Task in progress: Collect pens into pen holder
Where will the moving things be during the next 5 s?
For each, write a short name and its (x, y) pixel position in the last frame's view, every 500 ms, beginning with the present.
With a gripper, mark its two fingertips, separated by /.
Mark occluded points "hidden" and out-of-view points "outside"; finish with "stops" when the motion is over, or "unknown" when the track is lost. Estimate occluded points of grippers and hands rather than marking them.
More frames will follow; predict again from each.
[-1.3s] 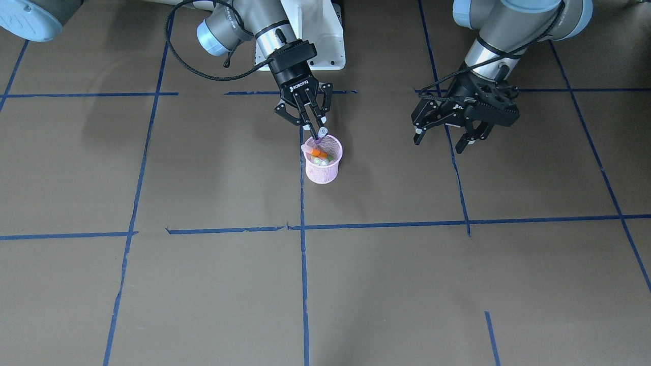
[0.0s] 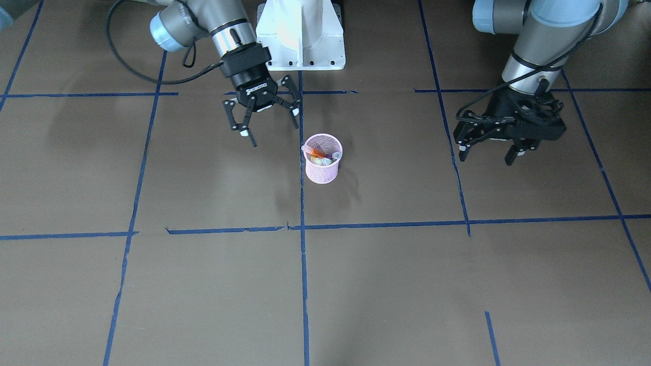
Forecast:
robot's left gripper: (504, 162)/(462, 158) (580, 168)/(532, 165) outside/(613, 167) outside outside outside outside outside outside outside outside
robot's right gripper: (297, 128)/(258, 145) (209, 171)/(168, 186) (63, 205)/(20, 216) outside outside outside outside outside outside outside outside

